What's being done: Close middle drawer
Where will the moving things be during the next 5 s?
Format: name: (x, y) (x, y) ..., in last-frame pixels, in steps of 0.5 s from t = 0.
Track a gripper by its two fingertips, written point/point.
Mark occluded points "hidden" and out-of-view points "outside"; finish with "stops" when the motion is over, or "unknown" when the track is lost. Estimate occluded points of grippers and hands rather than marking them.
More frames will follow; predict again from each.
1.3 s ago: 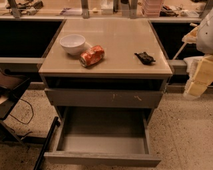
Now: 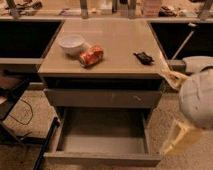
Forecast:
robot gripper: (159, 72)/(161, 153) (128, 101)/(133, 166) (103, 135)/(109, 169) (105, 140)/(111, 169) (119, 142)/(122, 169) (133, 147)/(134, 169) (131, 151)/(132, 169) (137, 162)/(135, 169) (140, 167)/(137, 169) (133, 164)/(130, 169) (130, 162)/(127, 169)

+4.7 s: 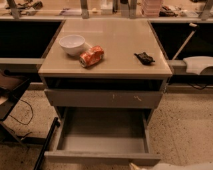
gray middle drawer: (103, 132) (103, 130) (103, 129) (104, 125) (104, 119) (104, 115) (104, 110) (104, 109) (104, 105) (104, 103) (104, 102)
robot gripper: (130, 163)/(128, 169) (129, 162)/(127, 169) (126, 159)/(124, 169) (125, 153)/(123, 169) (123, 145)/(121, 169) (120, 139)/(119, 169) (118, 134)/(117, 169) (122, 129)/(120, 164) (124, 125)/(122, 158) (129, 124)/(127, 155) (129, 124)/(127, 151)

